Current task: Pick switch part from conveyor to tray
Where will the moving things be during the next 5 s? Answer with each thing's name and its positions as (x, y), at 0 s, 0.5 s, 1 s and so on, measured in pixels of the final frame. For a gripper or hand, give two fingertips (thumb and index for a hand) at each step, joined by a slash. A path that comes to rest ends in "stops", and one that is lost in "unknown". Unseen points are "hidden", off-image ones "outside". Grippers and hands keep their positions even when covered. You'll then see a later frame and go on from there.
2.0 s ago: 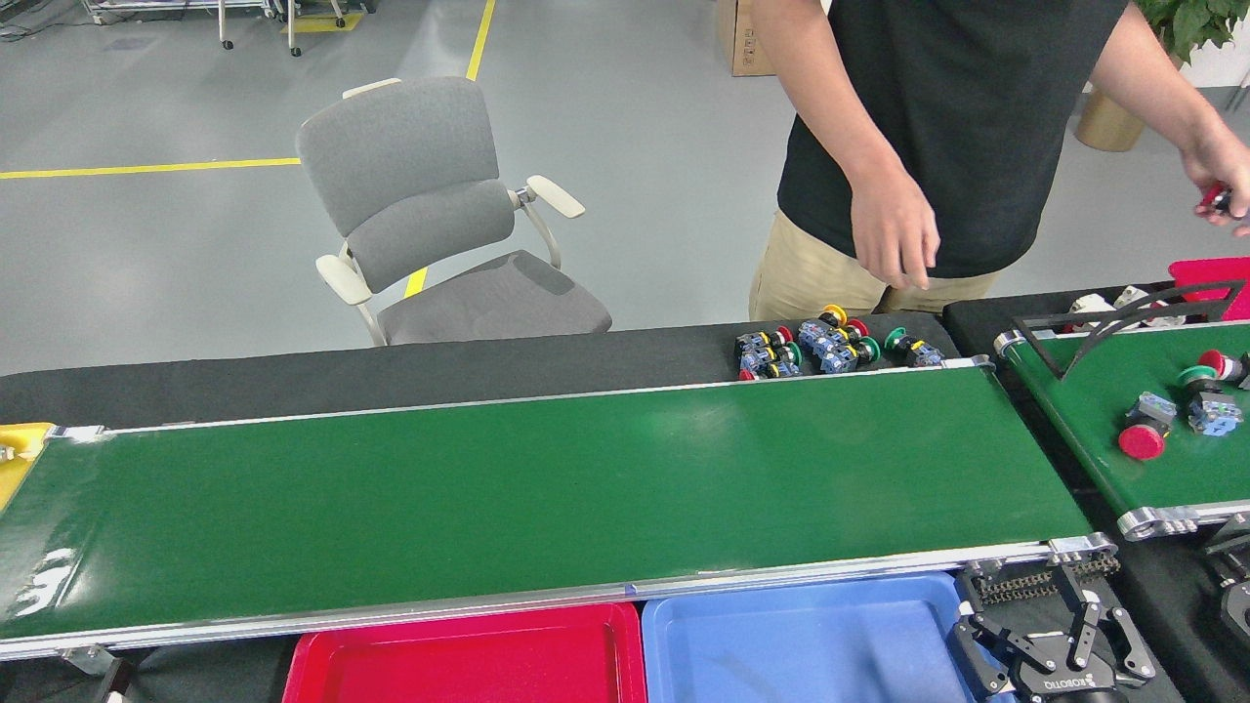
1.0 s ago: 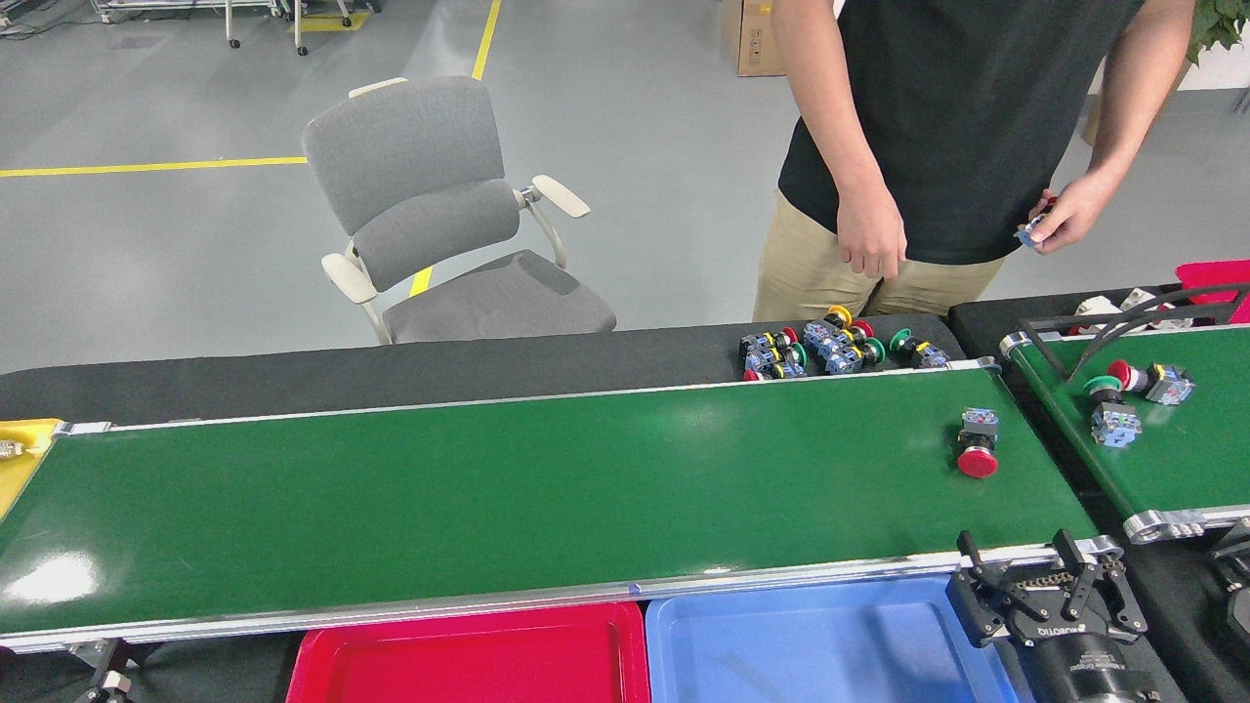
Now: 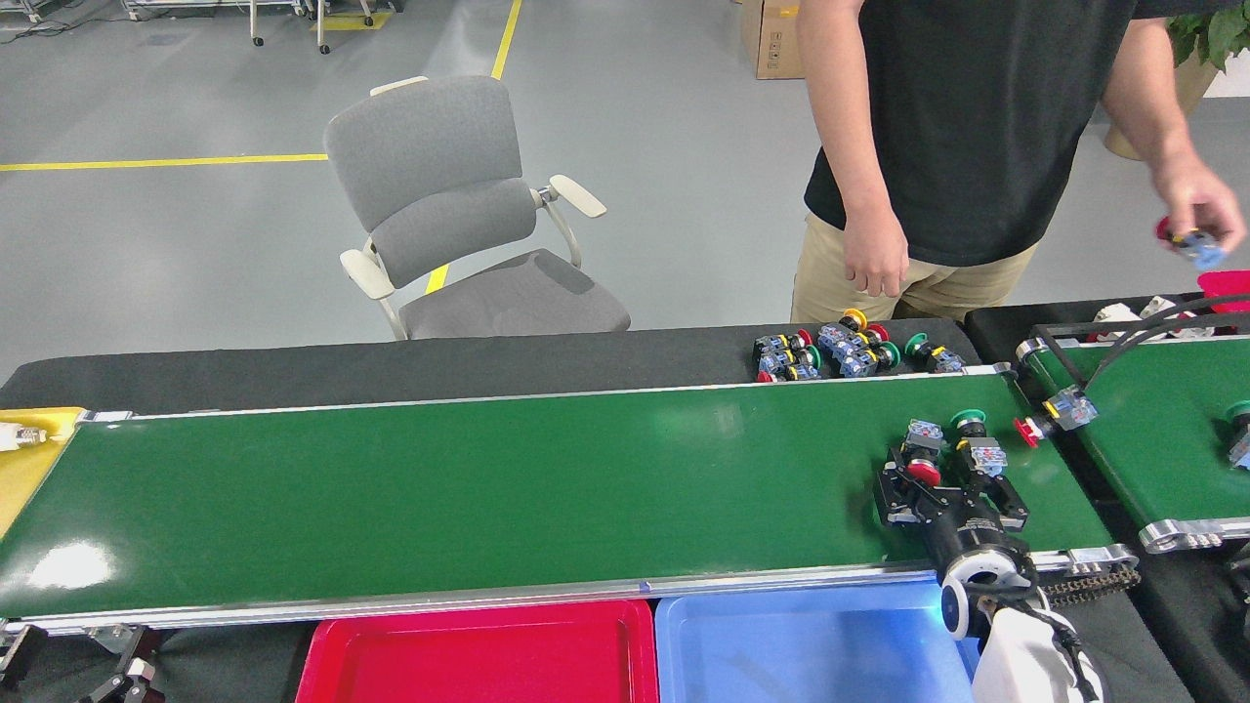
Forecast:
red push-button switch: (922, 453) (850, 453) (546, 665) hidden hidden hidden hidden hidden hidden hidden hidden
green push-button switch: (978, 443) (932, 445) (890, 447) (849, 450) (812, 453) (778, 456) (716, 486) (584, 607) (542, 699) (545, 698) (554, 697)
red push-button switch: (1057, 416) (1010, 427) (970, 431) (929, 433) (892, 436) (857, 440) (820, 444) (777, 446) (733, 447) (699, 449) (668, 450)
green push-button switch: (1242, 435) (1188, 437) (1129, 439) (1011, 446) (940, 453) (904, 457) (866, 461) (821, 461) (776, 463) (739, 466) (708, 468)
red push-button switch: (1189, 242) hidden (1228, 447) (1176, 449) (1095, 467) (1033, 481) (997, 487) (952, 488) (904, 489) (868, 494) (836, 498)
white circuit breaker: (1166, 312) (1159, 309) (1170, 229) (1222, 353) (1232, 415) (1202, 425) (1153, 433) (1087, 446) (1049, 476) (1014, 482) (983, 489)
yellow push-button switch: (844, 330) (836, 328) (836, 328) (832, 328) (834, 328) (851, 330) (946, 321) (1182, 306) (1119, 398) (1080, 426) (1054, 460)
red push-button switch: (859, 344) (852, 342) (852, 342) (847, 342) (849, 342) (856, 340) (940, 324) (1217, 310) (1215, 417) (1168, 425) (1103, 437)
green push-button switch: (871, 359) (864, 357) (863, 357) (859, 357) (861, 357) (871, 350) (952, 325) (1191, 297) hidden (1234, 396) (1218, 405)
green push-button switch: (935, 355) (928, 354) (928, 353) (924, 352) (925, 353) (924, 345) (981, 316) (1221, 264) hidden hidden (1244, 400)
red push-button switch: (785, 346) (778, 344) (777, 344) (773, 344) (775, 344) (783, 344) (787, 346) (784, 346) (780, 346) (785, 347) (814, 353)
green push-button switch: (791, 359) (784, 357) (783, 357) (780, 357) (782, 357) (789, 358) (793, 359) (790, 359) (786, 360) (791, 361) (819, 364)
red push-button switch: (789, 375) (782, 375) (781, 375) (779, 374) (780, 374) (787, 375) (791, 375) (788, 375) (784, 375) (789, 375) (815, 373)
hand on the left: (906, 279)/(895, 297) (893, 274)/(882, 291) (887, 287)/(875, 304) (869, 276)/(857, 294) (866, 296)/(820, 309) (875, 320)/(826, 339) (955, 301)/(945, 343) (1181, 268)/(1194, 308) (1081, 297)/(1082, 325) (893, 336)/(891, 365) (840, 351)/(828, 382)
hand on the right: (1178, 234)/(1223, 250) (1152, 283)/(1230, 291) (1129, 232)/(1147, 245) (1191, 248)/(1217, 240) (1094, 270)/(1109, 280) (942, 307)/(949, 345) (973, 292)/(988, 345) (1205, 242)/(1231, 262) outside (1062, 269)/(1059, 291) (1046, 273)/(1043, 293)
robot's right gripper: (934, 452)/(918, 451) (838, 452)/(834, 453) (603, 560)/(562, 640) (848, 559)/(773, 573) (907, 526)/(825, 528) (818, 459)/(747, 467) (755, 465)/(747, 466) (619, 579)/(575, 666) (887, 567)/(814, 588) (824, 503)/(746, 522) (733, 457)/(660, 475)

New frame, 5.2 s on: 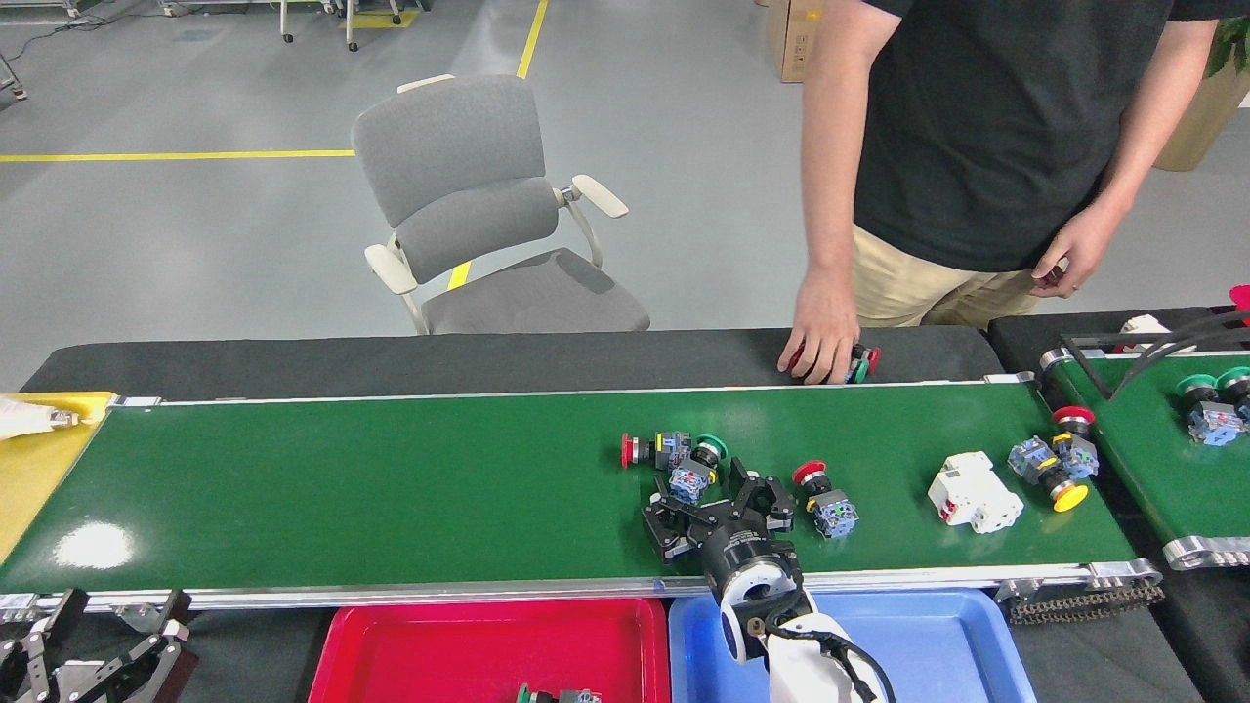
red push-button switch: (656, 451) (590, 462) (536, 479) (472, 488) (440, 487) (400, 488) (354, 500) (444, 633) (507, 689) stops
green push-button switch: (697, 469) (642, 483) (580, 674) (595, 677) (602, 675) (603, 674) (596, 676) (606, 678) (620, 675) stops
red push-button switch: (824, 500) (776, 502) (725, 502) (659, 502) (627, 504) (585, 506) (529, 512) (500, 514) (477, 512) (438, 512) (389, 512)
white circuit breaker: (973, 492) (928, 494) (875, 491) (808, 487) (775, 491) (724, 494) (841, 568) (940, 665) (946, 688) stops
yellow push-button switch: (1047, 475) (1004, 476) (953, 472) (886, 464) (856, 469) (818, 472) (762, 473) (738, 479) (716, 483) (678, 484) (630, 484)
red push-button switch: (1074, 443) (1021, 443) (968, 441) (902, 432) (874, 436) (835, 439) (783, 439) (760, 445) (741, 452) (705, 453) (658, 453)
green push-button switch: (1207, 410) (1153, 412) (1092, 407) (975, 389) (921, 391) (888, 394) (836, 392) (816, 399) (802, 405) (770, 406) (725, 406)
green push-button switch: (1244, 400) (1196, 404) (1147, 403) (1080, 405) (1045, 436) (1024, 458) (969, 455) (949, 467) (933, 478) (895, 480) (850, 476)
white circuit breaker: hidden (1215, 279) hidden (1215, 400) (1184, 411) (1132, 414) (1070, 410) (1037, 450) (1027, 464) (988, 469) (942, 467)
red push-button switch: (832, 357) (876, 354) (905, 297) (1030, 229) (1184, 257) (1206, 387) (1135, 385) (1118, 401) (1110, 439) (1043, 469) (995, 468)
green push-button switch: (836, 365) (866, 354) (892, 302) (1016, 239) (1166, 240) hidden (1225, 396) (1205, 417) (1179, 438) (1110, 451) (1036, 474)
red push-button switch: (830, 371) (858, 360) (882, 313) (1006, 256) (1158, 256) hidden (1236, 365) (1221, 385) (1206, 405) (1160, 412) (1114, 418)
grey office chair: (494, 230) (494, 230) (481, 231) (453, 234) (462, 234) (465, 234) (449, 236) (464, 234) (488, 230) stops
hand on the left: (855, 351)/(838, 383) (898, 335)/(849, 372) (920, 289)/(863, 328) (1018, 212)/(996, 276) (1134, 224)/(1137, 280) (1006, 253)/(993, 285) (806, 275)/(786, 295) (797, 242)/(776, 261) (801, 214)/(785, 231) (772, 176)/(760, 192) (750, 167)/(738, 180)
hand on the right: (1035, 275)/(1033, 295) (1170, 266)/(1220, 293) outside (1022, 210)/(1039, 254) (1183, 225)/(1203, 241) (1241, 238)/(1247, 225) (1015, 273)/(1009, 283) (1000, 276)/(984, 297) (989, 270)/(971, 290) (944, 229)/(942, 250) (900, 219)/(903, 241)
robot's left gripper: (91, 591)/(185, 594) (105, 589)/(197, 592) (112, 581)/(204, 586) (291, 525)/(376, 536) (365, 508)/(444, 519) (360, 495)/(436, 501) (362, 506)/(366, 506) (403, 625)/(474, 669) (176, 605)/(273, 602) (290, 556)/(377, 564) (329, 534)/(412, 542)
robot's right gripper: (712, 464)/(678, 472) (649, 472)/(646, 473) (620, 584)/(559, 658) (872, 565)/(795, 574) (822, 499)/(746, 514) (718, 491)/(710, 493) (871, 567)/(807, 597) (966, 600)/(887, 618) (1015, 525)/(931, 525) (943, 485)/(866, 493) (834, 454)/(822, 457)

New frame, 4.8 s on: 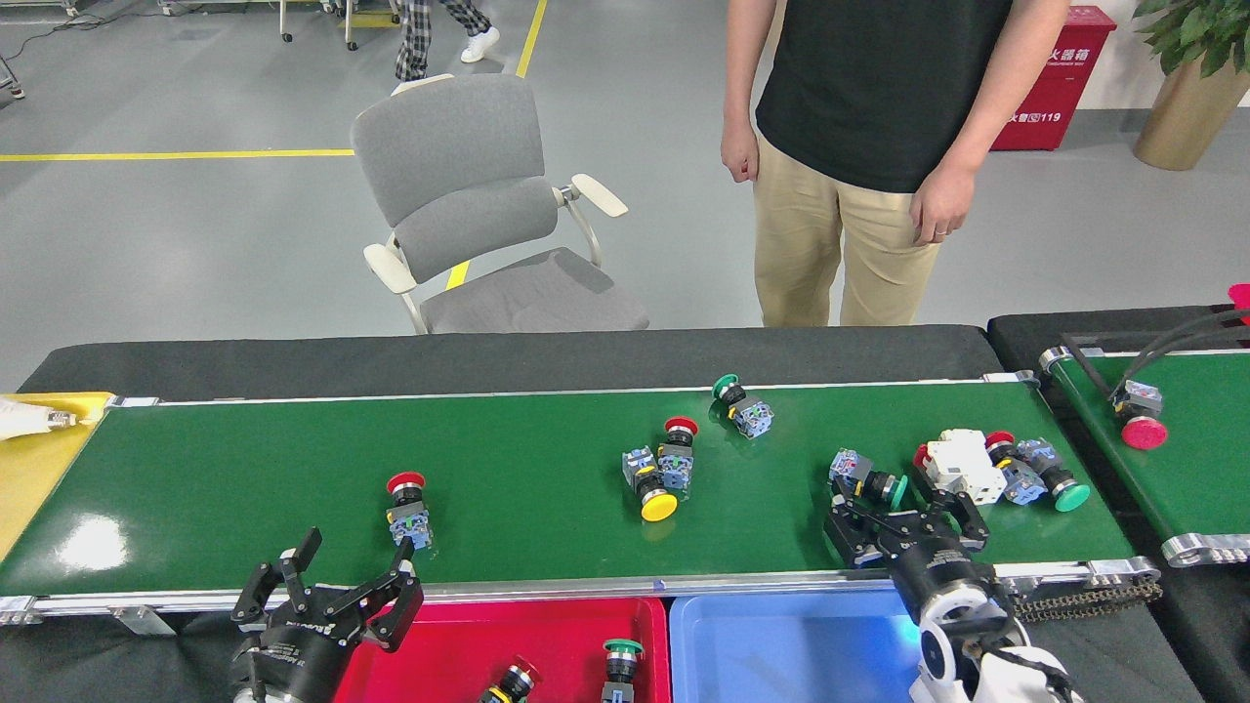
red push-button switch: (508, 687) (504, 687) (502, 687) (505, 689) (511, 688) (510, 688) (512, 685) (514, 684) (491, 691) stops
green push-button switch: (621, 674) (619, 672) (615, 674) (617, 675) (622, 676) (622, 676) (623, 672) (625, 670) (602, 672) stops
red push-button switch: (408, 512) (364, 514) (348, 529) (449, 644) (478, 673) (477, 673) (478, 670) (482, 666) (458, 673) (450, 676) (449, 680)
white circuit breaker: (949, 683) (947, 680) (951, 676) (951, 676) (955, 676) (954, 676) (955, 674) (957, 674) (934, 662) (920, 660) (923, 663)
yellow push-button switch: (649, 484) (604, 484) (554, 488) (509, 491) (470, 492) (427, 493) (387, 492) (346, 487) (289, 490) (276, 475) (316, 541)
red push-button switch: (676, 453) (633, 453) (585, 455) (544, 458) (507, 459) (465, 460) (426, 459) (393, 459) (328, 465) (310, 439) (282, 435)
green push-button switch: (742, 406) (702, 406) (656, 408) (617, 410) (583, 411) (545, 413) (506, 414) (473, 412) (403, 423) (360, 426) (327, 427)
green push-button switch: (867, 480) (827, 471) (620, 594) (563, 646) (554, 657) (553, 656) (555, 654) (557, 650) (534, 656) (523, 652) (521, 652)
white circuit breaker: (959, 467) (920, 467) (871, 467) (830, 470) (794, 472) (753, 473) (707, 473) (657, 452) (586, 455) (534, 460) (494, 465)
red push-button switch: (1014, 467) (971, 469) (921, 469) (879, 472) (842, 475) (801, 475) (758, 471) (719, 469) (653, 508) (527, 691) hidden
green push-button switch: (1053, 475) (1014, 473) (980, 471) (940, 474) (903, 477) (862, 477) (807, 475) (746, 452) (676, 481) (548, 650) (546, 656)
red push-button switch: (1141, 414) (1078, 423) (1031, 460) (992, 464) (957, 467) (917, 467) (873, 467) (836, 469) (764, 463) (712, 464) (674, 470)
grey office chair: (492, 230) (488, 230) (484, 230) (472, 230) (430, 235) (403, 238) (404, 238) (410, 240) (372, 250) (349, 254) (348, 251)
hand on the left: (756, 168)/(744, 182) (743, 166)/(729, 178) (523, 73)/(509, 74) (528, 86)/(499, 89) (519, 114)/(488, 118) (622, 163)/(605, 174) (682, 176)/(676, 190) (667, 181)/(659, 195) (596, 219)/(586, 233) (534, 255)/(524, 269) (511, 273)/(501, 287)
hand on the right: (916, 221)/(918, 242) (879, 217)/(883, 238) (902, 192)/(909, 214) (857, 168)/(867, 189) (867, 175)/(876, 197) (878, 176)/(879, 193) (873, 205)/(871, 218) (809, 240)/(812, 256) (767, 261)/(769, 277) (719, 249)/(724, 261) (688, 256)/(692, 268)
robot's left gripper: (324, 534)/(409, 544) (331, 530)/(411, 535) (349, 528)/(354, 528) (390, 620)/(464, 662) (178, 628)/(278, 623) (339, 525)/(425, 536) (375, 504)/(453, 510) (338, 486)/(416, 483) (283, 486)/(355, 476) (273, 478)/(310, 469) (309, 541)/(347, 542)
robot's right gripper: (906, 469)/(836, 478) (815, 455)/(814, 455) (650, 551)/(583, 613) (736, 538)/(661, 584) (954, 554)/(867, 559) (930, 500)/(852, 515) (820, 475)/(753, 501) (726, 461)/(724, 461) (656, 499)/(655, 500) (572, 594)/(526, 682) (923, 525)/(854, 546)

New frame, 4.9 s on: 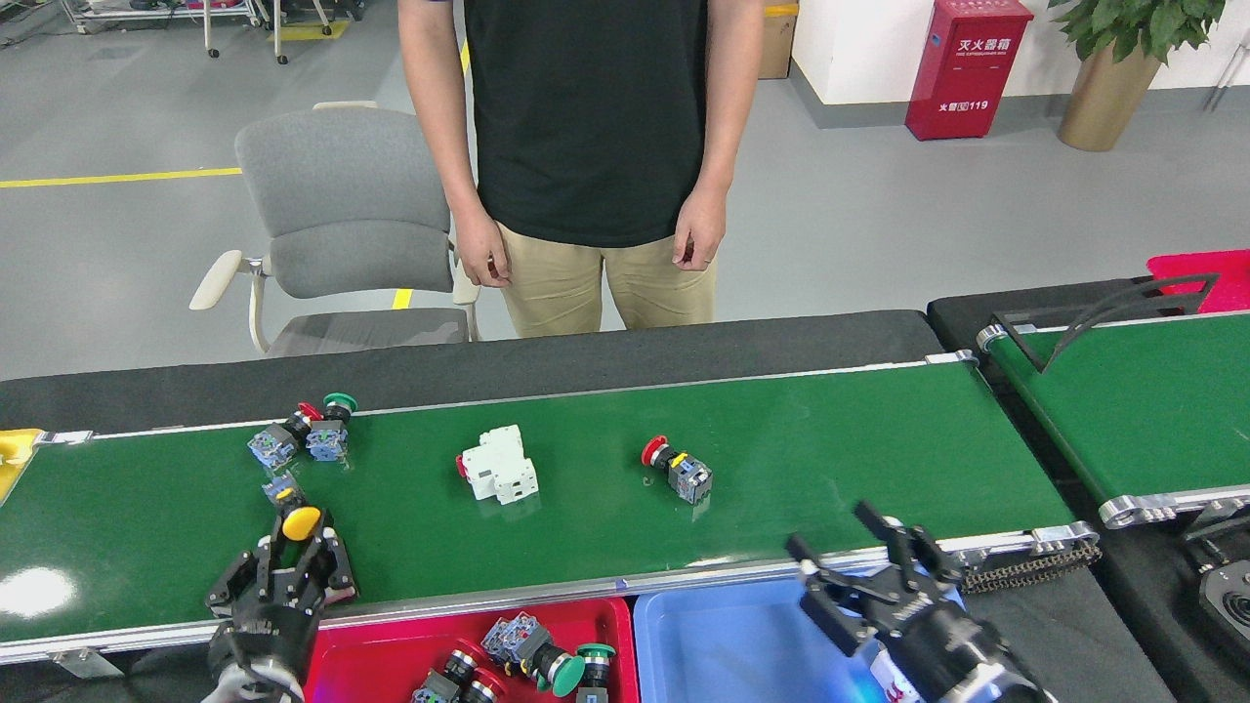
yellow push-button switch: (291, 508) (396, 658) (376, 678) stops
red push-button switch: (285, 435) (263, 432) (226, 432) (179, 438) (133, 443) (87, 449) (43, 456) (13, 462) stops
green push-button switch: (330, 428) (310, 426) (275, 427) (232, 432) (189, 437) (144, 442) (101, 447) (66, 449) (30, 455) (15, 459) (19, 461)
white circuit breaker: (498, 465) (471, 467) (431, 469) (384, 474) (339, 477) (294, 480) (322, 481) (538, 526) (750, 627) (740, 652) (741, 652)
red push-button switch: (678, 469) (653, 475) (613, 477) (565, 482) (517, 486) (470, 490) (441, 492) hidden (339, 502) (298, 502) (254, 505)
grey office chair: (344, 252) (363, 245) (370, 242) (365, 245) (361, 246) (355, 248) (351, 248) (356, 247) stops
hand on the left: (506, 271)/(496, 285) (533, 280)/(524, 293) (552, 281)/(542, 295) (546, 281)/(537, 295) (543, 281)/(533, 295) (539, 280)/(529, 294) (536, 278)/(526, 291) (541, 275)/(531, 289) (543, 275)/(533, 288) stops
hand on the right: (678, 256)/(682, 268) (727, 259)/(733, 271) (745, 264)/(751, 276) (737, 269)/(743, 281) (731, 271)/(737, 282) (724, 269)/(730, 280) (719, 267)/(725, 278) (722, 265)/(728, 277) (724, 264)/(730, 275) (732, 265)/(738, 277) (733, 267)/(739, 279)
robot's left gripper: (294, 521)/(325, 517) (384, 674)/outside (176, 661)/(275, 650) (278, 520)/(369, 521) (296, 508)/(380, 504) (246, 494)/(329, 481) (274, 478)/(285, 476) (583, 529)/(598, 537) (703, 579)/(781, 638) (226, 599)/(322, 589) (159, 612)/(259, 598)
robot's right gripper: (858, 507)/(793, 539) (1066, 568)/(986, 571) (1091, 572)/(1006, 575) (1084, 569)/(998, 574) (1065, 569)/(981, 577) (1054, 570)/(971, 580) (1053, 570)/(970, 580) (1057, 557)/(973, 568) (1080, 559)/(989, 563) stops

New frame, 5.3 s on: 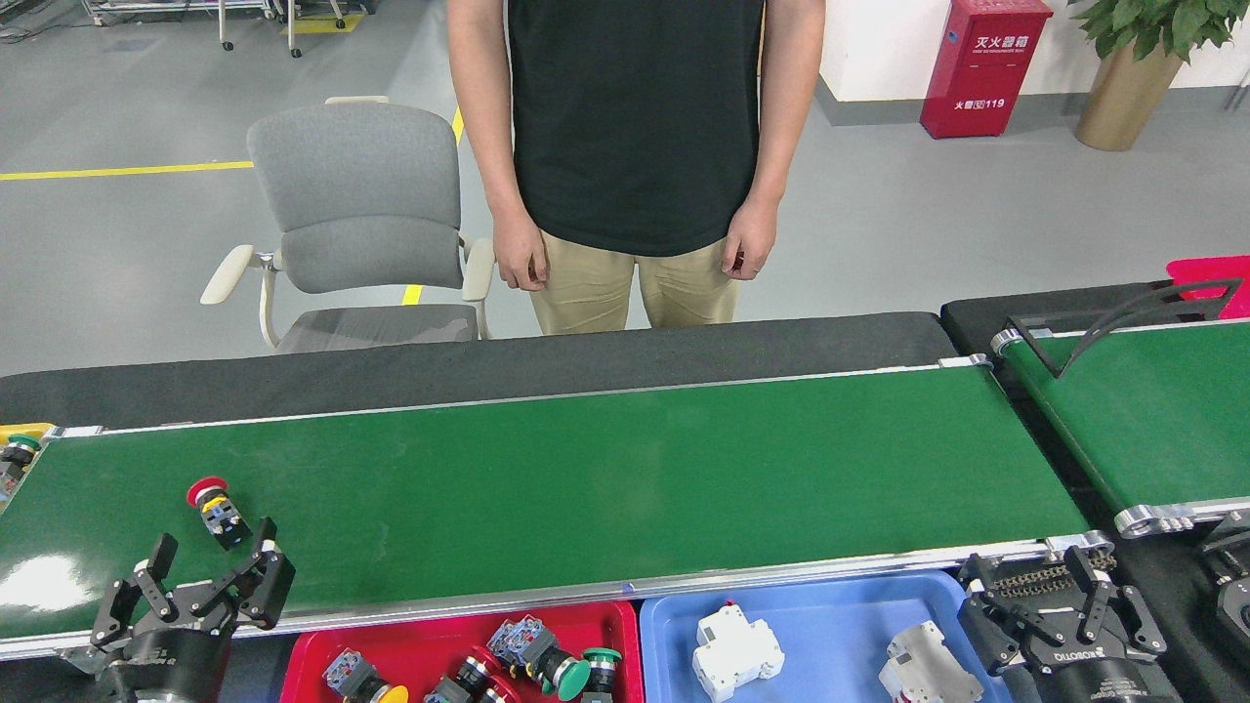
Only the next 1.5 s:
red push-button switch: (219, 512) (162, 523) (150, 536) (352, 578)
grey office chair: (353, 248) (340, 253) (326, 258) (361, 246)
hand on the left: (545, 275)/(535, 289) (529, 280)/(520, 293) (517, 280)/(507, 294) (547, 273)/(537, 287)
hand on the right: (725, 266)/(730, 277) (711, 265)/(717, 277) (696, 264)/(702, 275) (728, 264)/(734, 275)
robot's left gripper: (175, 538)/(268, 525) (131, 536)/(218, 514) (135, 523)/(143, 519) (360, 612)/(435, 644)
robot's right gripper: (1072, 554)/(981, 560) (1059, 548)/(969, 555) (1034, 533)/(947, 544) (1045, 542)/(956, 551)

